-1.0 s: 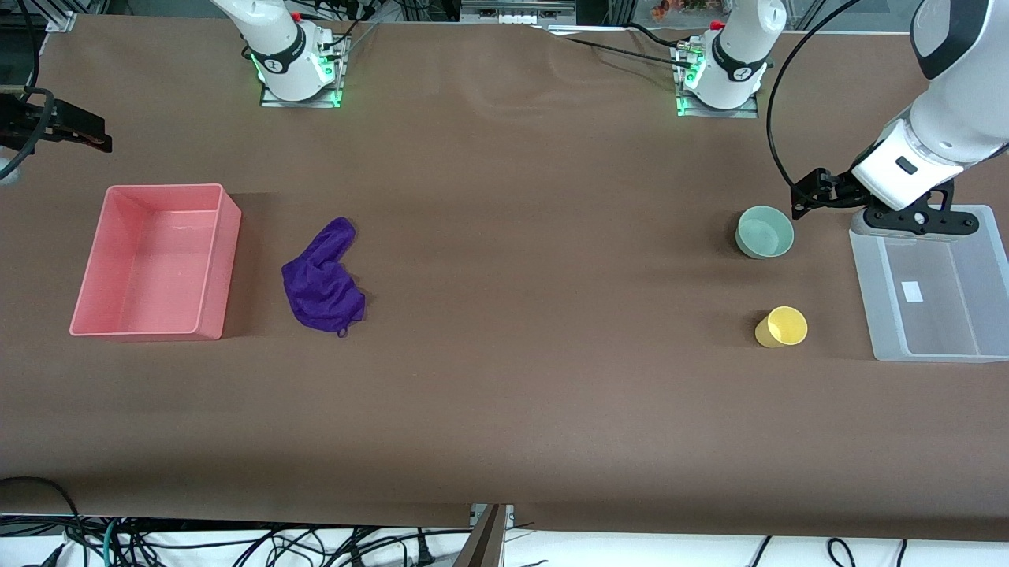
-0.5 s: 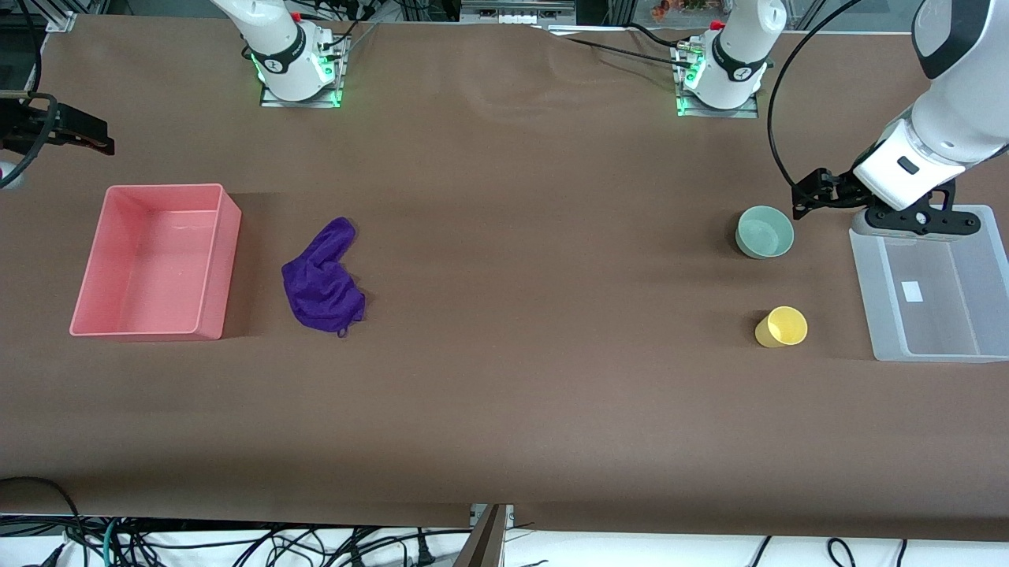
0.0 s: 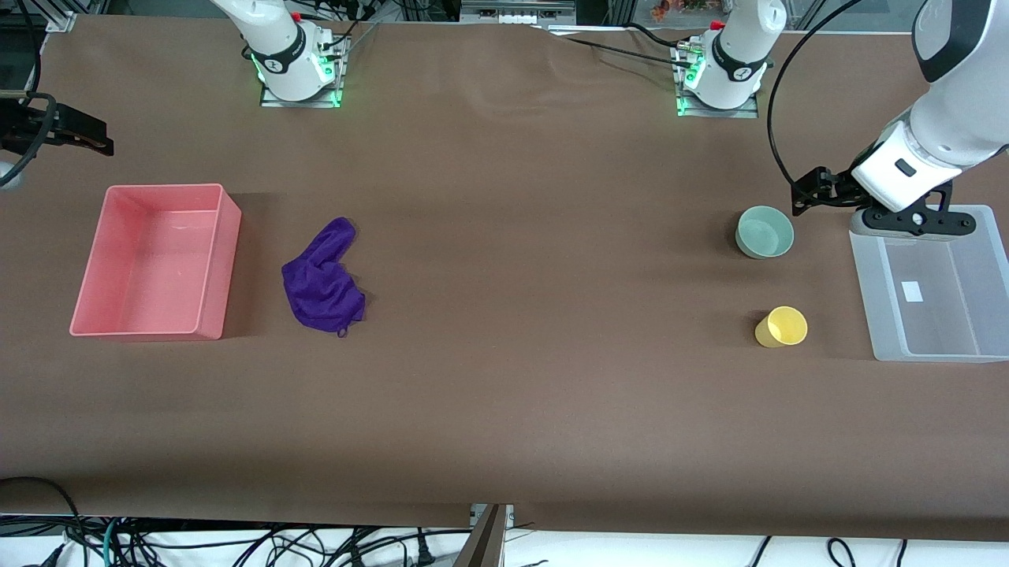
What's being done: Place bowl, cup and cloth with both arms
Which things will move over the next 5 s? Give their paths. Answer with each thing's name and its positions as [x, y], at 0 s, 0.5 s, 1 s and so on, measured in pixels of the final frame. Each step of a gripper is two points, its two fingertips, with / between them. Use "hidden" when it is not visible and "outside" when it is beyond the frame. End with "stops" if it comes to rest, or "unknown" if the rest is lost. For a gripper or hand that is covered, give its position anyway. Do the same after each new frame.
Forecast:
pale green bowl: [765, 233] [765, 233] [765, 233] [765, 233] [769, 233] [803, 236] [885, 235] [923, 253] [916, 270] stops
purple cloth: [323, 280] [323, 280] [323, 280] [323, 280] [323, 280] [323, 280] [326, 283] [284, 277] [178, 238] [139, 227] [162, 253]
robot's left gripper: [796, 210]/[854, 215] [803, 211]/[857, 219] [806, 235]/[850, 251] [776, 235]/[808, 258] [780, 246]/[788, 252] [812, 251]/[813, 251] [915, 257]/[916, 258] [944, 275]/[945, 275] [937, 285]/[948, 294] [950, 268]/[994, 298] [835, 300]/[881, 318]
robot's right gripper: [37, 151]/[108, 149] [42, 157]/[113, 154] [121, 212]/[179, 207] [215, 254]/[261, 247] [280, 279]/[322, 273] [303, 290]/[335, 285] [323, 287]/[326, 287] [274, 266]/[276, 265] [144, 225]/[146, 224] [109, 217]/[112, 216] [110, 229]/[121, 224]

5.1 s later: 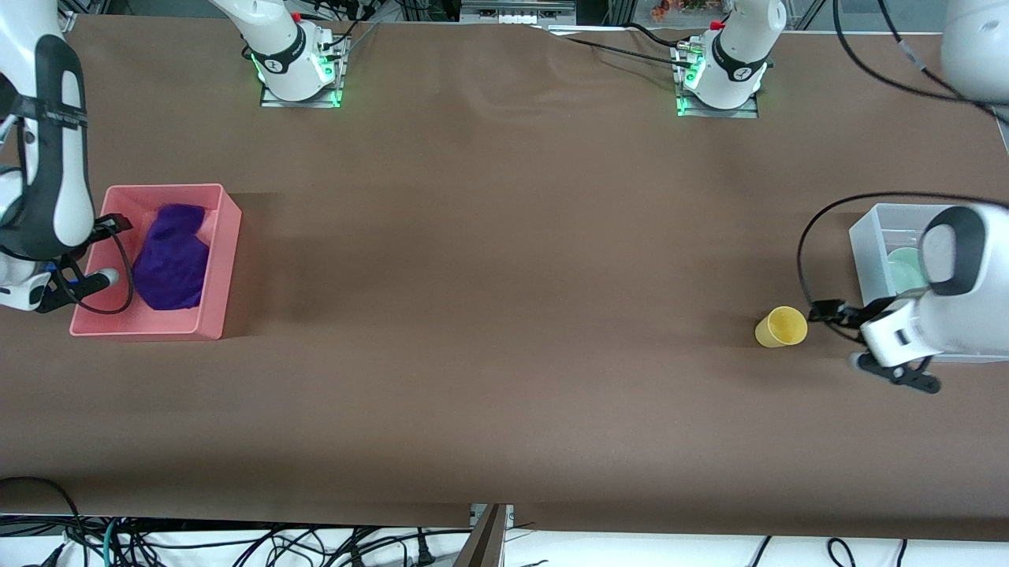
yellow cup: [780, 328] [780, 328] [781, 324] [807, 308] [859, 288] [890, 285] [921, 281] [929, 281] stops
robot's left gripper: [813, 314]/[858, 331] [778, 321]/[817, 335] [778, 326]/[794, 331] [814, 316]/[816, 316] [929, 281]/[930, 282] [973, 278]/[975, 278] [951, 284]/[956, 287] [961, 279]/[998, 298] [891, 261]/[944, 278] [811, 230]/[873, 242] [816, 213]/[875, 218]
robot's right gripper: [109, 232]/[127, 225] [110, 221]/[160, 203] [61, 187]/[125, 172] [13, 168]/[86, 155] [44, 161]/[115, 155] stops

